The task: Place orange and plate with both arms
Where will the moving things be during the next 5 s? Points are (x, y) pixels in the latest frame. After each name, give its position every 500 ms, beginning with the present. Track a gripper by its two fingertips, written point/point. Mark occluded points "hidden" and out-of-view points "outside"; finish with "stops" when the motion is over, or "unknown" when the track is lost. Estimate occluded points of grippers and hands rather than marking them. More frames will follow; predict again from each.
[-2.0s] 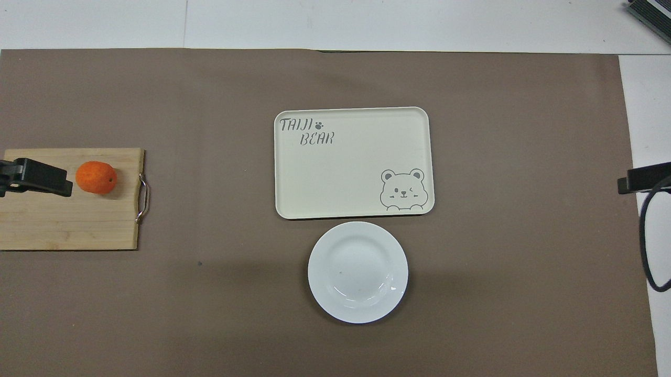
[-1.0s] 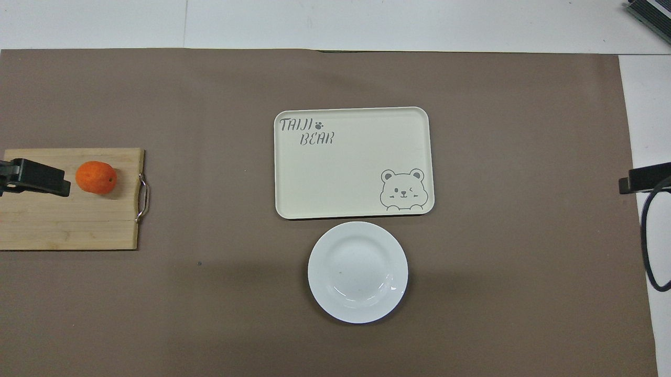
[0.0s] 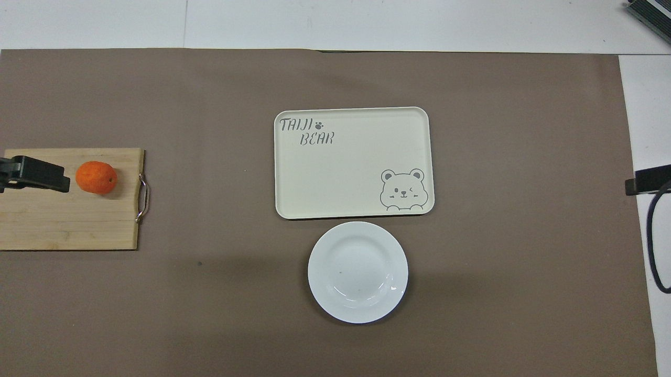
orange: (96, 177) (96, 177) (96, 177) (96, 177) (96, 177) (96, 177) (96, 177) (94, 175) (75, 162) (119, 160) (216, 184)
robot's left gripper: (51, 185)/outside (49, 180)/outside (66, 177)/(16, 175) (74, 176)/(29, 173) (100, 171)/(59, 168) (113, 174)/(74, 172) (113, 179)/(83, 178) (94, 164)/(61, 164) (80, 159)/(42, 159) (144, 161)/(105, 163) (235, 183)/(197, 187)
robot's right gripper: outside/(630, 190) outside/(629, 191) outside/(628, 194) outside/(628, 194) outside/(628, 194) outside/(628, 194) outside/(628, 194) outside/(628, 195) outside/(629, 202) outside/(635, 204) outside/(637, 204)

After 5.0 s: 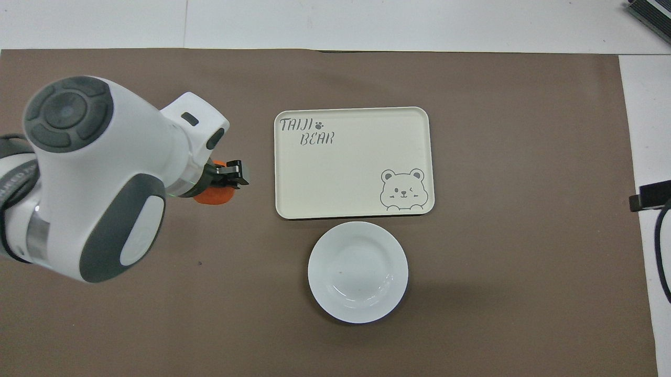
orange: (214, 183) (282, 218) hidden (364, 274) (366, 276) (373, 281) (369, 280) (377, 278) stops
robot's left gripper: (233, 182)/(195, 186) (303, 218)/(266, 222) (361, 252)/(329, 255) (380, 270)/(350, 273) (360, 247)/(320, 254) (294, 198)/(250, 204) (224, 171)/(178, 175) (145, 168)/(97, 169) (81, 177)/(25, 176) (55, 180)/outside (56, 180)/outside
robot's right gripper: outside/(636, 204) outside/(636, 201) outside/(635, 194) outside/(640, 182) (661, 190)/(604, 187) (540, 202)/(506, 193) (476, 218)/(455, 204) (449, 244)/(433, 235) (416, 265)/(401, 259) (413, 275)/(399, 270) (398, 274)/(387, 272)

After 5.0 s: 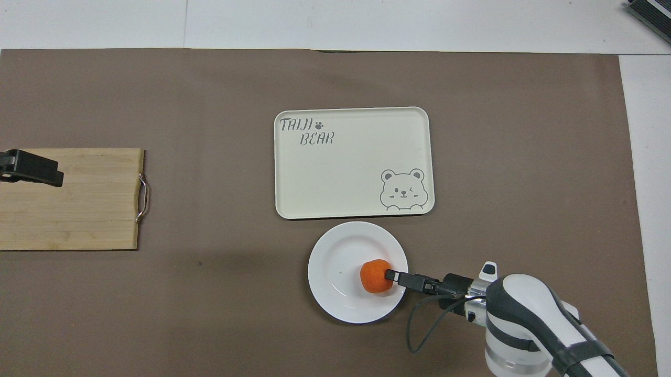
orange: (376, 275) (346, 260) (333, 246) (324, 239) (326, 213) (341, 185) (347, 144) (346, 146) (337, 163) (339, 162) (343, 158)
white plate: (358, 272) (345, 268) (343, 265) (340, 258) (341, 233) (350, 196) (360, 161) (359, 164) (355, 173) stops
robot's right gripper: (399, 274)/(387, 272) (392, 273)/(392, 273) (391, 270)/(390, 270) (387, 263)/(386, 263) (388, 243)/(388, 243) (400, 206)/(399, 206) (415, 159)/(415, 159) (405, 171)/(405, 170) (402, 179)/(401, 179) (406, 182)/(402, 180) (451, 184)/(435, 179)

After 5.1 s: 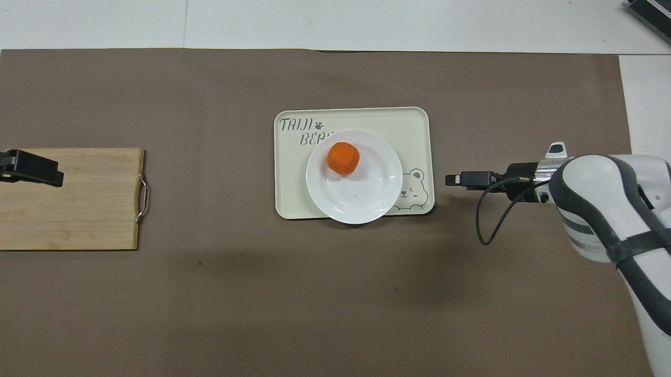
robot's right gripper: (469, 184)/(449, 180) (532, 186)/(498, 185) (591, 186)/(545, 188) (637, 189)/(584, 193) (661, 194)/(602, 200) outside/(612, 201) stops

